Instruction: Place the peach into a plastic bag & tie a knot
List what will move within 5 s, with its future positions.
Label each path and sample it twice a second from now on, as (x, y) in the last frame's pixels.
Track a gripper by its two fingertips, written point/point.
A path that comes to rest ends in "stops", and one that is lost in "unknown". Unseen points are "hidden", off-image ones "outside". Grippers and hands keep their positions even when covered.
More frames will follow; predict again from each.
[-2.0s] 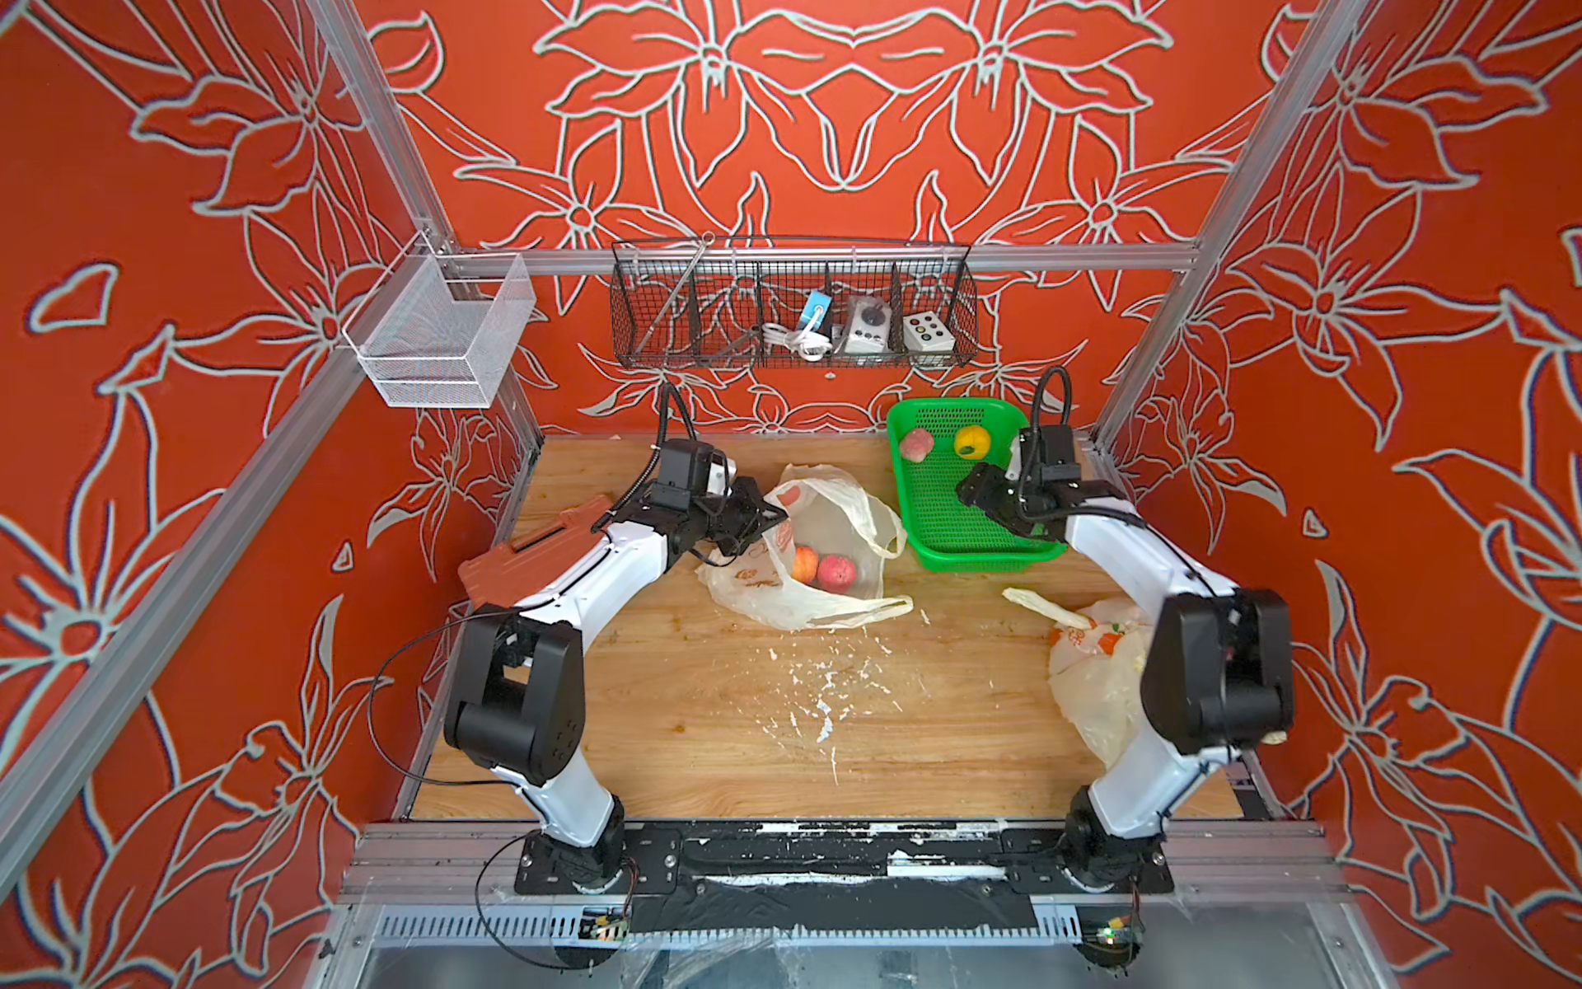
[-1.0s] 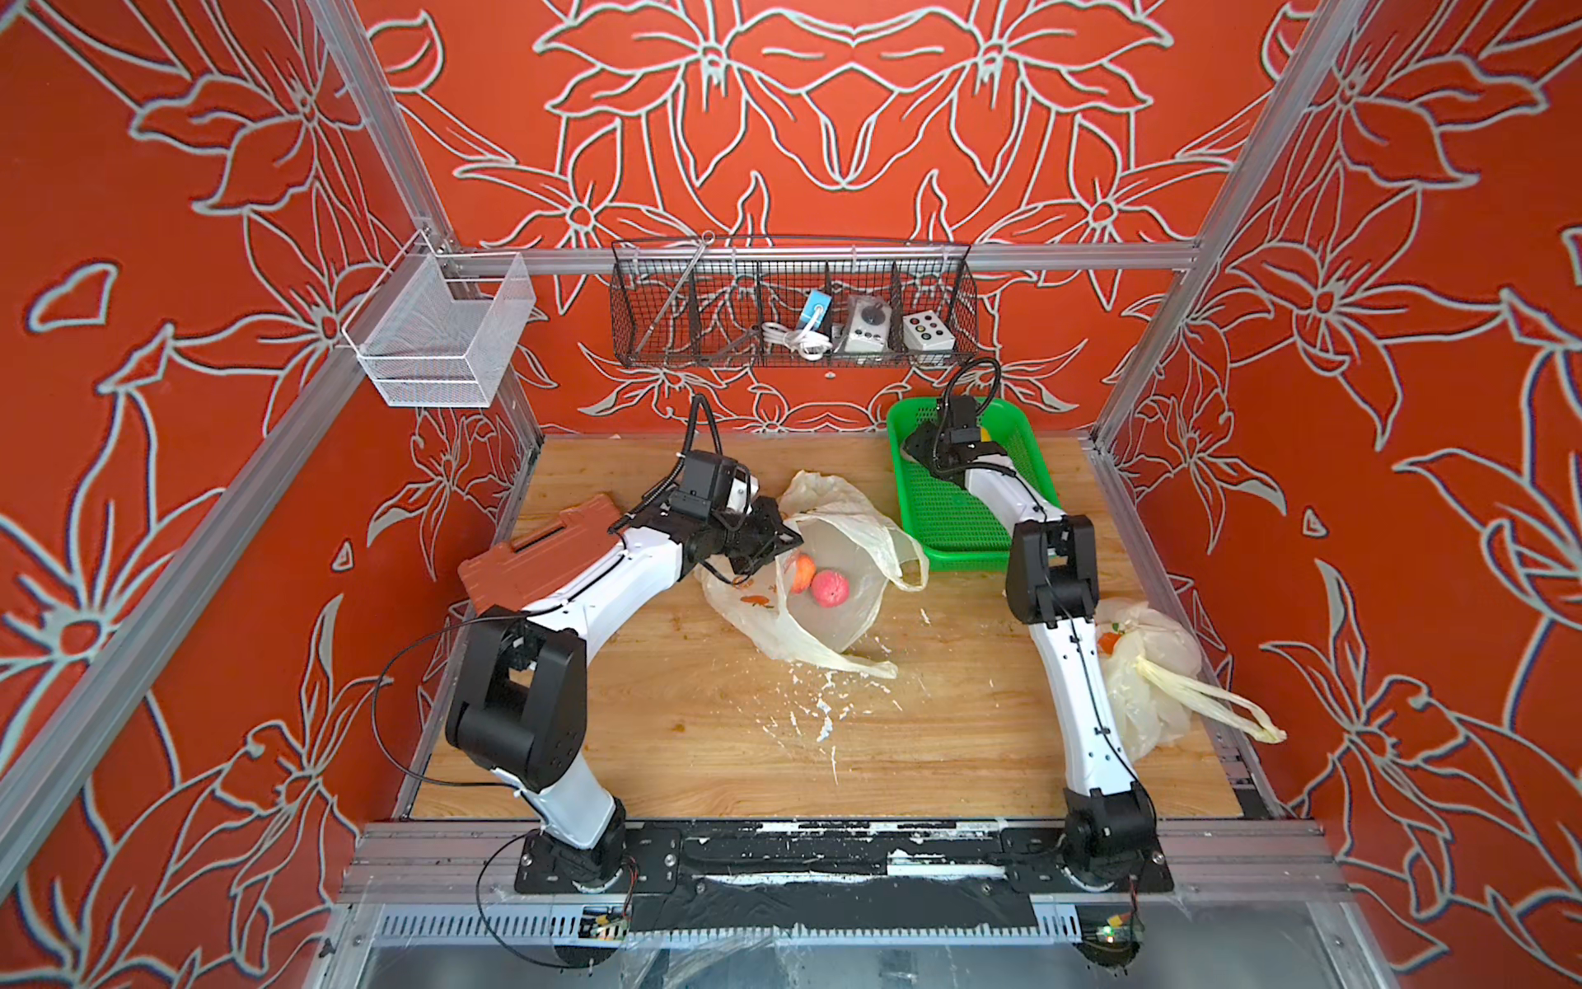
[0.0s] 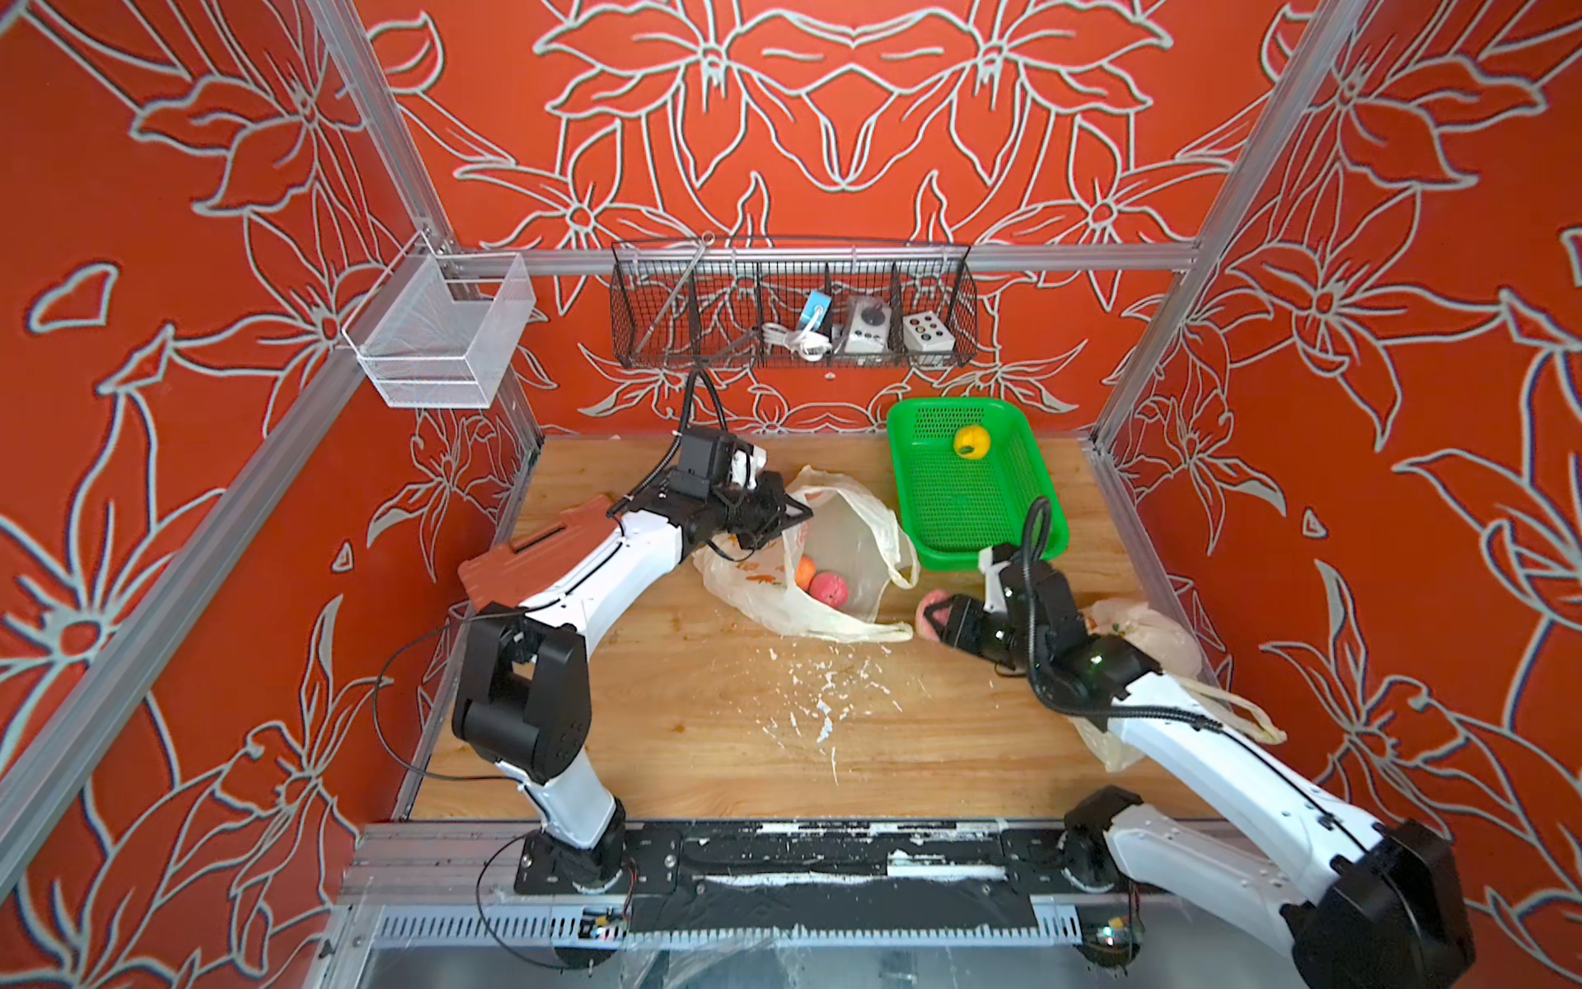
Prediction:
pale pink peach: (934, 613) (866, 555) (839, 534) (822, 530) (815, 529) (813, 529) (813, 529) (806, 532) (796, 537) hidden (803, 527)
yellow peach: (972, 443) (972, 443) (972, 443) (972, 443) hidden hidden hidden (972, 467) (927, 601) (849, 568) (827, 553)
robot's right gripper: (930, 610)/(951, 619) (853, 564)/(872, 574) (825, 529)/(859, 541) (924, 552)/(950, 562) (971, 464)/(1007, 485) (960, 433)/(994, 453) (966, 441)/(986, 454) (963, 470)/(983, 485) (918, 608)/(943, 615) (837, 580)/(858, 586) (840, 570)/(872, 573)

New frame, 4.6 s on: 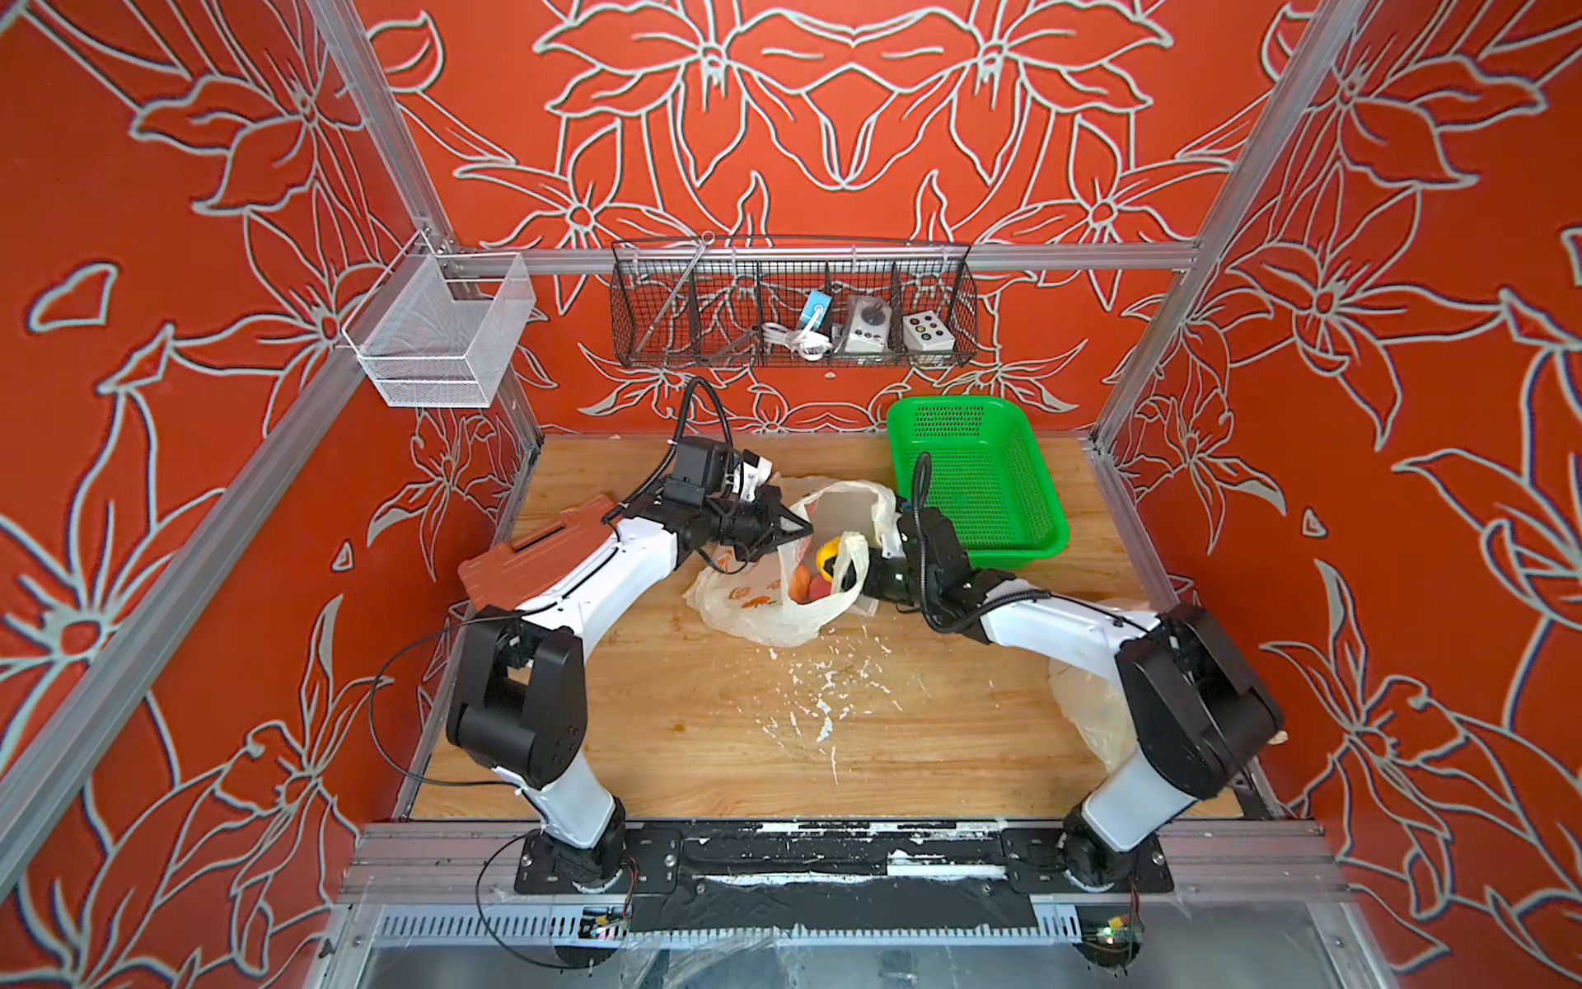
translucent plastic bag: (791, 566) (784, 554) (788, 556) (788, 556) (808, 555) (828, 554) (866, 554) (873, 574) (855, 577) (829, 567) (811, 561)
robot's left gripper: (810, 530)/(811, 529) (788, 508)/(789, 507) (794, 512)/(795, 511) (795, 515)/(796, 514) (795, 514)/(796, 514) (760, 477)/(798, 465) (792, 475)/(829, 516) (821, 493)/(859, 550) (830, 489)/(868, 539) (809, 486)/(820, 499) (846, 476)/(853, 487)
robot's right gripper: (826, 566)/(850, 573) (857, 572)/(884, 571) (876, 605)/(898, 579) (869, 592)/(889, 563) (862, 583)/(862, 582) (885, 495)/(885, 495) (874, 432)/(874, 432) (844, 453)/(844, 453) (828, 450)/(829, 450) (845, 460)/(845, 460) (803, 460)/(803, 460)

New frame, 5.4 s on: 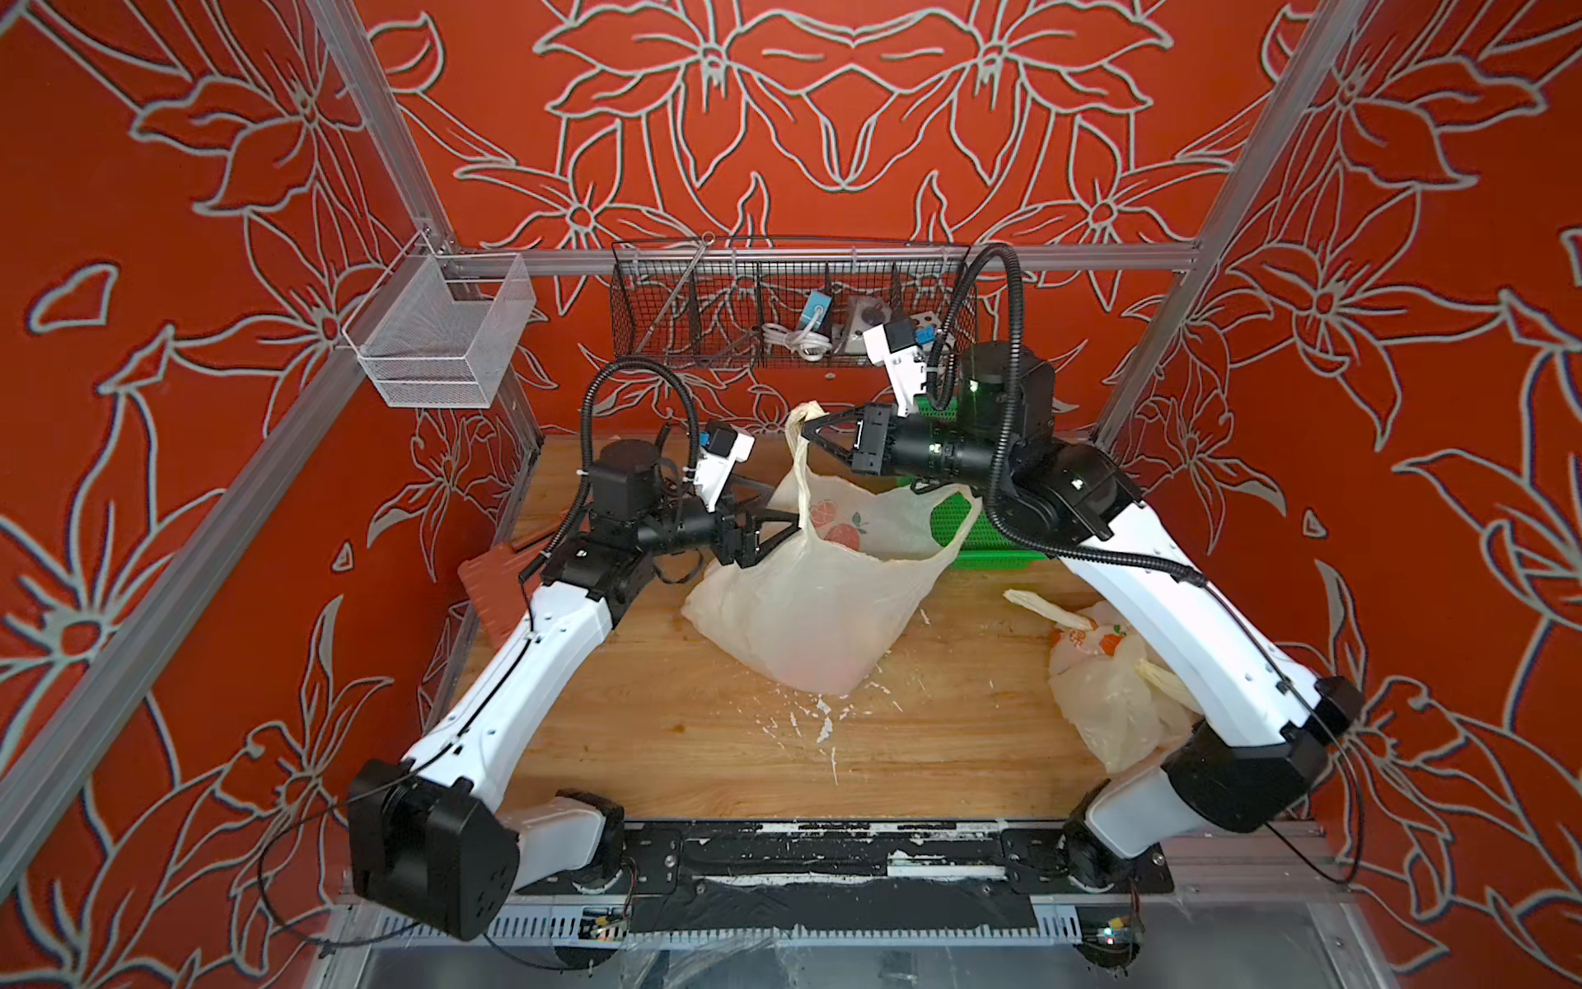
translucent plastic bag: (823, 571) (816, 571) (811, 571) (808, 579) (791, 579) (775, 579) (767, 583) (798, 591) (861, 548) (844, 579) (838, 592)
robot's left gripper: (776, 492)/(803, 521) (761, 474)/(796, 519) (751, 464)/(791, 515) (776, 456)/(814, 507) (786, 444)/(818, 490) (807, 479)/(808, 480) (832, 507)/(832, 509) (798, 485)/(799, 487) (798, 478)/(799, 478) (806, 505)/(807, 506) (805, 508)/(805, 508)
robot's right gripper: (804, 428)/(804, 428) (799, 422)/(800, 422) (798, 420)/(798, 420) (795, 445)/(795, 445) (791, 447)/(791, 447) (838, 431)/(845, 437) (860, 465)/(899, 478) (914, 466)/(914, 466) (862, 488)/(862, 488) (832, 519)/(854, 511) (890, 584)/(932, 550)

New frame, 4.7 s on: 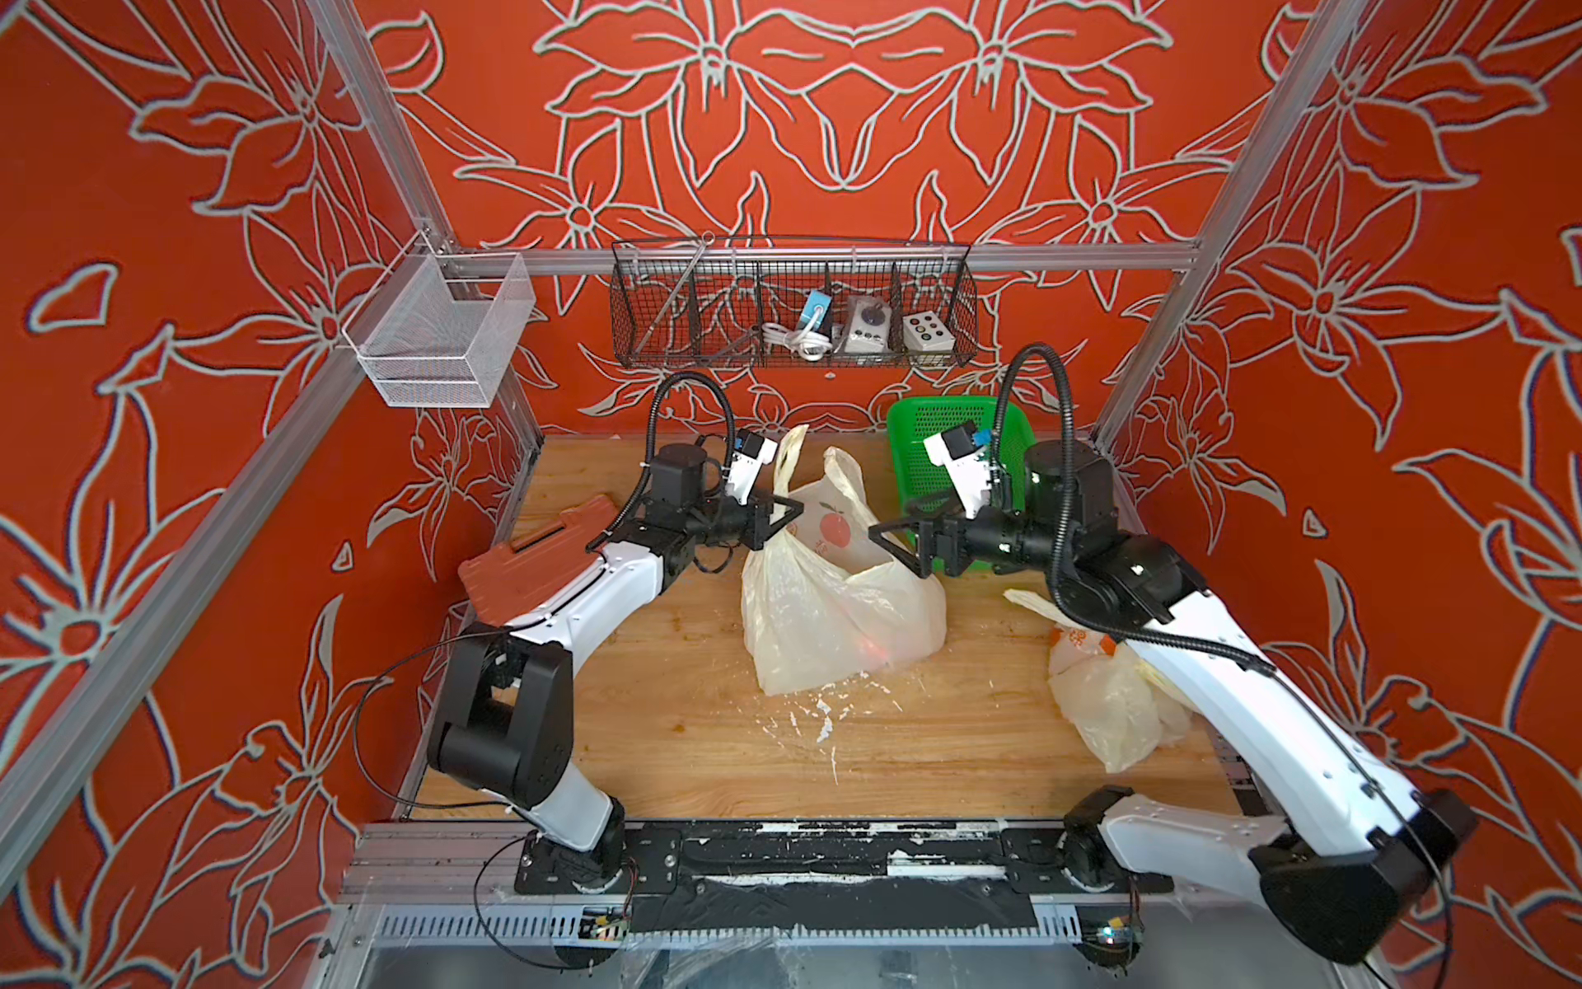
translucent plastic bag: (838, 591) (838, 593) (836, 593) (816, 613) (816, 627) stops
robot's left gripper: (801, 507)/(802, 508) (812, 514)/(812, 514) (816, 502)/(817, 503) (828, 501)/(828, 501) (848, 551)/(849, 552) (846, 562)/(846, 562) (845, 562)/(845, 562) (849, 548)/(849, 549) (858, 532)/(860, 542) (858, 510)/(859, 510) (839, 503)/(840, 504)
robot's right gripper: (869, 532)/(902, 510) (880, 564)/(920, 535) (878, 541)/(878, 540) (841, 590)/(841, 590) (845, 566)/(851, 559) (903, 540)/(933, 518) (855, 508)/(868, 500) (867, 518)/(868, 518) (859, 525)/(859, 525) (864, 531)/(865, 531) (858, 562)/(859, 560)

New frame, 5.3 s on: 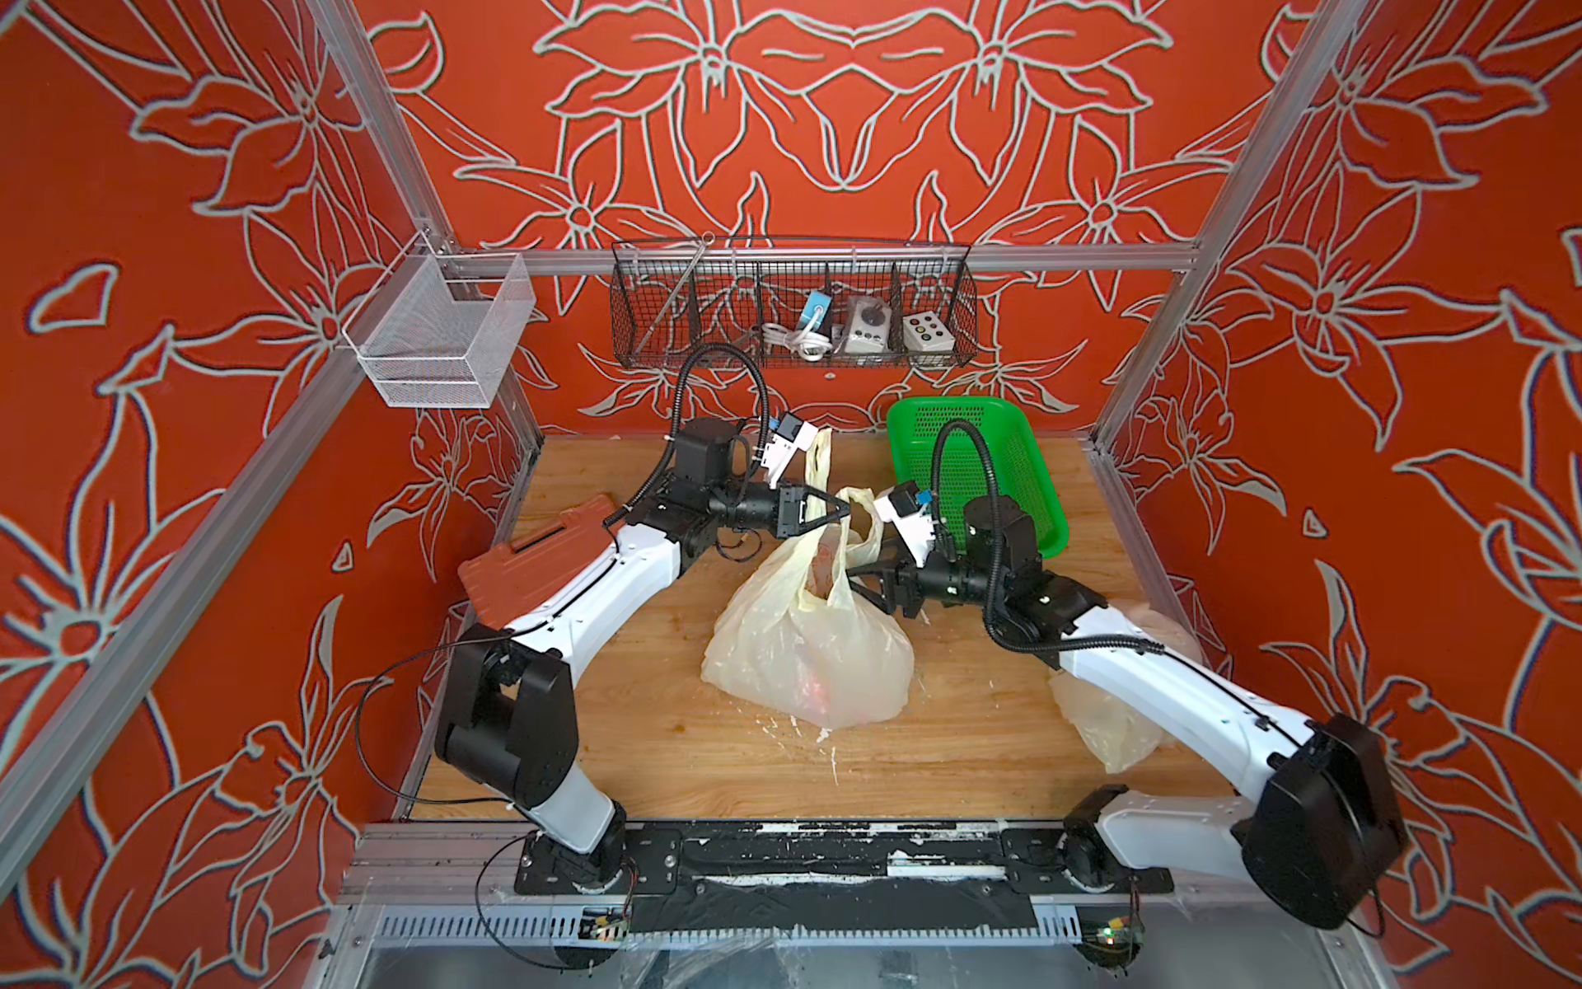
translucent plastic bag: (808, 630) (806, 628) (808, 623) (818, 625) (829, 642) stops
robot's left gripper: (847, 508)/(848, 509) (846, 510)/(846, 510) (828, 519)/(838, 525) (819, 532)/(819, 532) (846, 597)/(847, 598) (838, 594)/(847, 610) (848, 585)/(856, 596) stops
robot's right gripper: (839, 576)/(854, 556) (833, 578)/(860, 551) (855, 553)/(855, 553) (870, 558)/(870, 558) (854, 575)/(854, 575) (846, 596)/(846, 596) (833, 606)/(833, 606) (836, 615)/(843, 597) (852, 560)/(873, 532) (828, 549)/(831, 546) (822, 544)/(822, 544)

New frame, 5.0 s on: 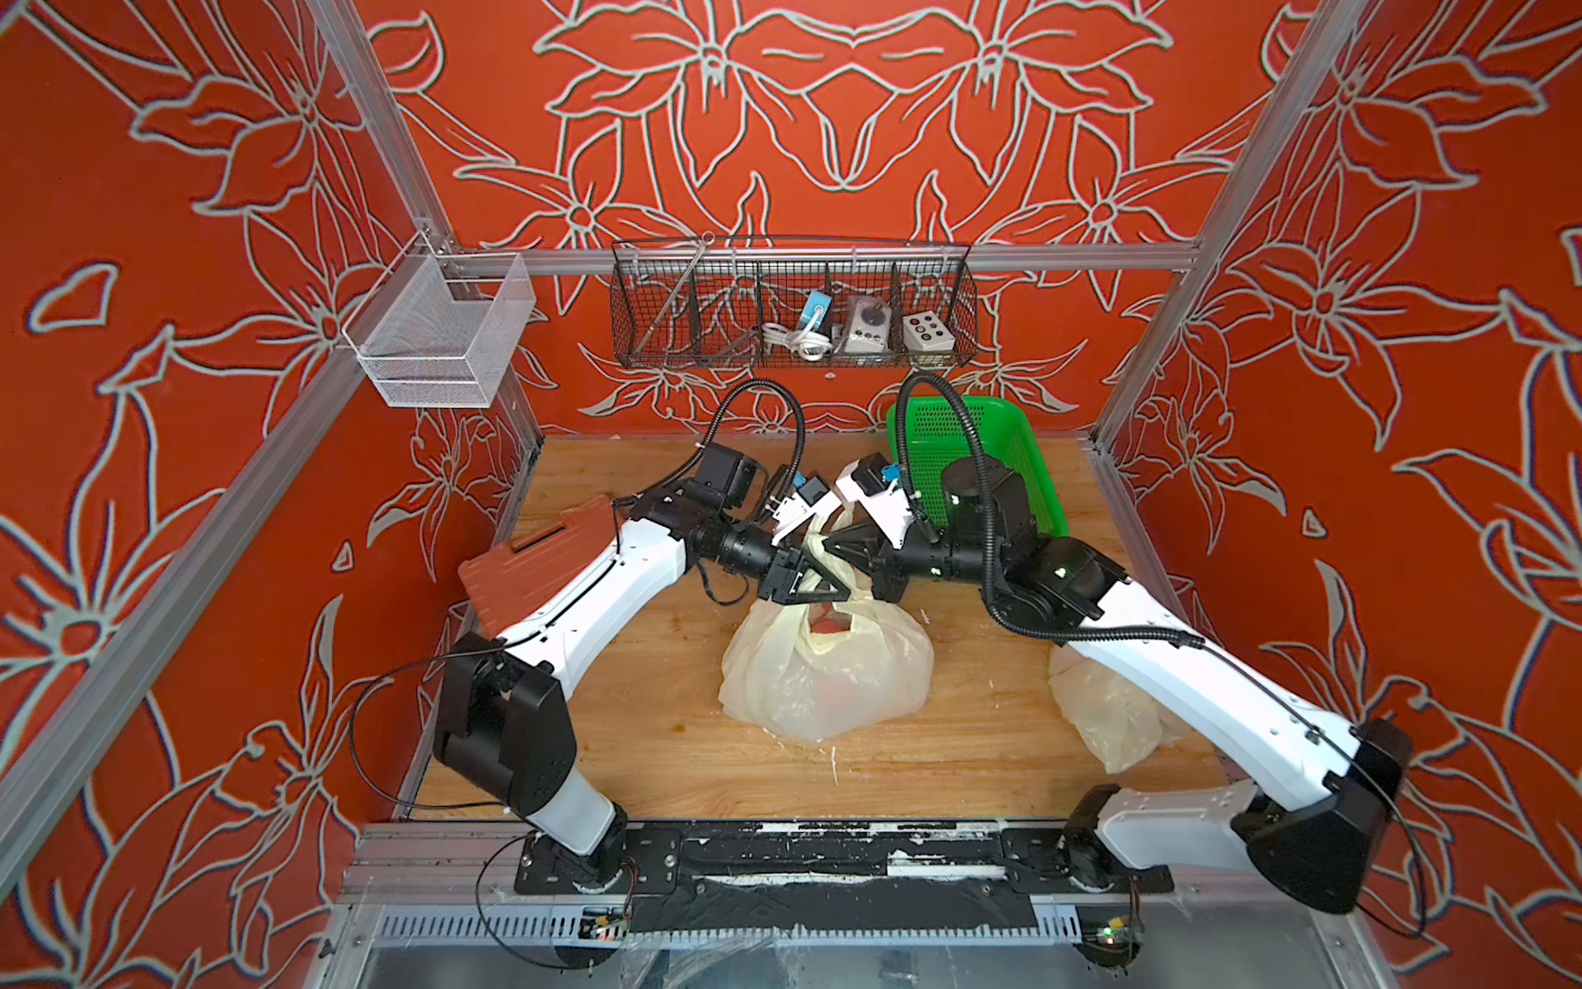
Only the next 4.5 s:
translucent plastic bag: (826, 653) (826, 653) (823, 652) (821, 650) (820, 651) (819, 652) (816, 653) (808, 643) (794, 630) (791, 638)
robot's left gripper: (844, 583)/(847, 596) (847, 573)/(851, 588) (847, 564)/(849, 570) (845, 571)/(845, 574) (845, 584)/(845, 587) (846, 583)/(846, 585) (839, 577)/(839, 581) (831, 563)/(832, 565) (823, 546)/(824, 547) (814, 557)/(818, 558)
robot's right gripper: (822, 544)/(822, 544) (806, 542)/(806, 542) (807, 530)/(807, 530) (859, 504)/(874, 497) (816, 511)/(833, 511) (806, 507)/(816, 510) (829, 515)/(829, 515) (875, 504)/(875, 504) (836, 582)/(836, 582) (803, 611)/(803, 611)

